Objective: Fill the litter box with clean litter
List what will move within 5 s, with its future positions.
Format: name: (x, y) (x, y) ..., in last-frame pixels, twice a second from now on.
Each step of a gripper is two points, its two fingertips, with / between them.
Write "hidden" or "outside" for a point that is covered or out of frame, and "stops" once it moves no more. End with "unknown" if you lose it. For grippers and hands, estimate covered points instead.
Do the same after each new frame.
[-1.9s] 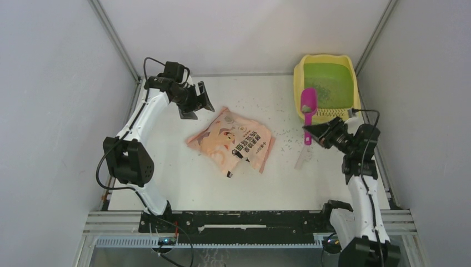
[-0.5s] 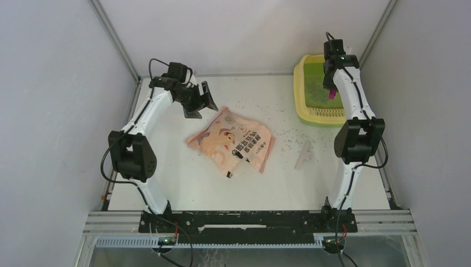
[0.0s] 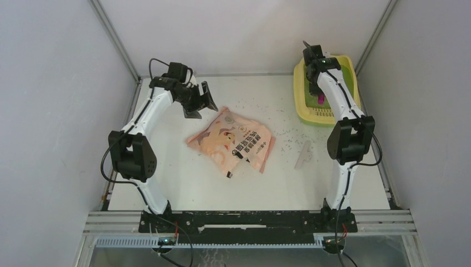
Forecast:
magenta plastic scoop: (319, 83) (325, 90) (281, 151) (258, 173) (254, 179) (249, 177) (244, 173) (238, 160) (233, 141) (241, 146) (238, 149)
pink cat litter bag: (232, 142) (232, 142) (232, 142) (232, 142) (232, 142) (231, 141) (229, 140) (228, 137) (227, 132) (231, 135) (230, 136)
robot's left gripper: (202, 117)/(217, 110) (201, 117)/(217, 110) (194, 116)/(209, 108) (194, 119)/(209, 111) (195, 121)/(210, 114) (196, 120)/(211, 114) (196, 121)/(211, 115) (197, 127)/(212, 121) (197, 127)/(212, 122) (198, 128)/(212, 122) (201, 130)/(215, 126)
robot's right gripper: (323, 96)/(327, 96) (323, 103)/(328, 103) (283, 166)/(287, 166) (262, 194)/(264, 194) (259, 192)/(261, 192) (260, 197)/(263, 197) (250, 189)/(252, 190) (238, 168)/(240, 169) (232, 146)/(234, 148) (247, 154)/(250, 157) (237, 158)/(240, 160)

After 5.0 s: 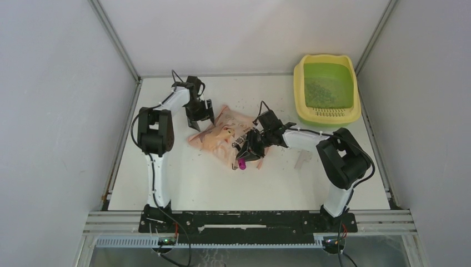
magenta plastic scoop: (238, 150) (243, 151) (238, 149) (231, 139) (225, 136) (220, 137) (223, 145) (231, 156) (235, 169) (234, 180) (229, 187)
pink cat litter bag: (230, 136) (230, 137) (230, 137) (230, 134) (225, 132) (223, 132) (224, 136) (227, 141) (229, 149) (229, 155) (226, 157)
robot's right gripper: (237, 159)/(240, 161) (246, 161)/(249, 162) (242, 162)/(244, 164) (235, 148)/(238, 151) (224, 144)/(226, 147) (219, 144)/(220, 147) (223, 152)/(224, 153) (231, 163)/(232, 165) (238, 181)/(239, 182) (235, 187)/(237, 188) (228, 197)/(230, 198)

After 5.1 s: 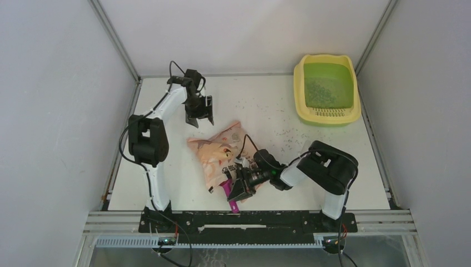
magenta plastic scoop: (227, 189) (232, 198) (234, 201) (233, 203) (234, 205) (237, 213) (240, 225) (241, 229) (241, 223) (241, 217) (241, 213)
pink cat litter bag: (225, 157) (228, 163) (229, 166) (229, 167) (230, 168) (232, 175) (234, 184) (235, 189) (236, 187) (237, 185) (237, 181)
robot's left gripper: (199, 127)/(213, 124) (199, 128)/(213, 125) (199, 128)/(213, 125) (199, 128)/(213, 125) (198, 130)/(212, 127) (198, 129)/(212, 126) (198, 129)/(212, 126) (201, 138)/(216, 135) (224, 156)/(235, 156) (237, 161)/(245, 161) (235, 147)/(242, 145)
robot's right gripper: (228, 200)/(229, 201) (234, 209)/(236, 211) (236, 212)/(237, 213) (233, 215)/(235, 216) (236, 217)/(237, 218) (241, 223)/(242, 224) (246, 241)/(247, 241) (245, 244)/(246, 245) (244, 230)/(245, 231) (244, 227)/(245, 227) (244, 223)/(245, 224)

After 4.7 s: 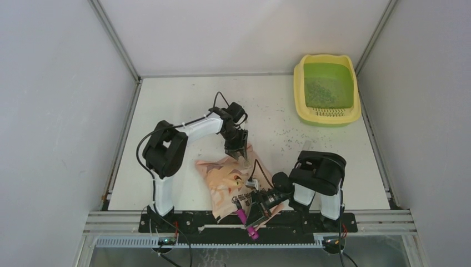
magenta plastic scoop: (241, 215) (241, 212) (240, 188) (236, 161) (239, 163) (243, 175) (246, 185) (249, 187) (257, 167) (295, 121) (326, 90)
pink cat litter bag: (237, 184) (236, 179) (234, 165) (229, 145) stops
robot's left gripper: (238, 159)/(246, 158) (234, 140)/(241, 138) (229, 133)/(236, 131) (214, 122)/(221, 120) (213, 120)/(221, 117) (213, 119)/(221, 117) (213, 119)/(221, 117) (213, 120)/(220, 118) (208, 114)/(216, 111) (208, 114)/(216, 111) (212, 116)/(220, 114)
robot's right gripper: (244, 225)/(245, 225) (244, 222)/(245, 223) (242, 201)/(243, 202) (233, 161)/(234, 162) (242, 175)/(244, 176) (248, 187)/(249, 188) (249, 202)/(250, 203) (252, 209)/(252, 210) (256, 194)/(256, 194) (287, 136)/(287, 138) (312, 97)/(313, 100)

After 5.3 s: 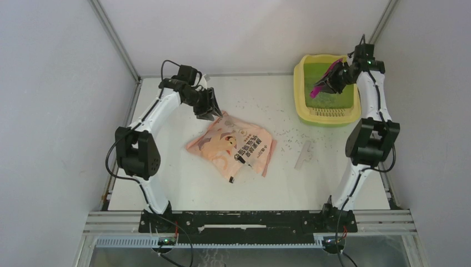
magenta plastic scoop: (329, 76) (325, 89) (322, 97) (323, 98) (323, 99) (305, 105) (260, 141) (247, 179) (241, 193) (238, 197) (244, 182)
robot's left gripper: (215, 119)/(222, 116) (214, 122)/(223, 119) (211, 123)/(227, 118) (211, 123)/(227, 117) (211, 123)/(227, 117) (217, 111)/(231, 106) (224, 138)/(234, 138) (220, 170)/(225, 176) (222, 177)/(227, 181) (224, 181)/(225, 182) (228, 178)/(228, 178)
robot's right gripper: (315, 87)/(317, 90) (318, 109)/(322, 110) (323, 109)/(327, 109) (325, 111)/(329, 111) (323, 115)/(327, 114) (303, 118)/(307, 119) (260, 170)/(261, 170) (262, 206)/(262, 205) (258, 220)/(258, 219) (255, 220)/(255, 220) (257, 212)/(257, 212)

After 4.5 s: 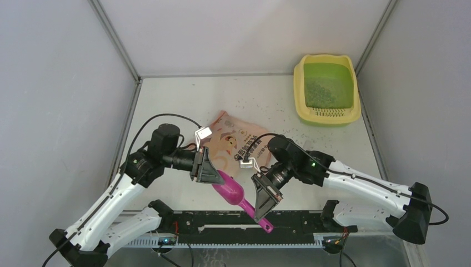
magenta plastic scoop: (238, 197) (244, 180) (251, 163) (257, 146) (257, 142) (256, 139) (255, 139) (255, 140) (255, 141) (255, 144) (258, 167)
robot's left gripper: (224, 181)/(225, 182) (229, 177)/(229, 177) (241, 157)/(241, 157) (239, 140)/(239, 140) (238, 136)/(238, 136) (238, 136)/(238, 136) (239, 137)/(239, 136) (239, 137)/(239, 137) (239, 139)/(239, 139) (238, 141)/(240, 139) (210, 123)/(213, 118)
robot's right gripper: (255, 220)/(255, 220) (257, 210)/(258, 210) (260, 175)/(263, 177) (278, 149)/(282, 156) (280, 144)/(280, 151) (280, 143)/(279, 148) (278, 142)/(277, 147) (276, 142)/(275, 146) (275, 142)/(274, 146) (274, 144)/(274, 146) (278, 169)/(279, 170)

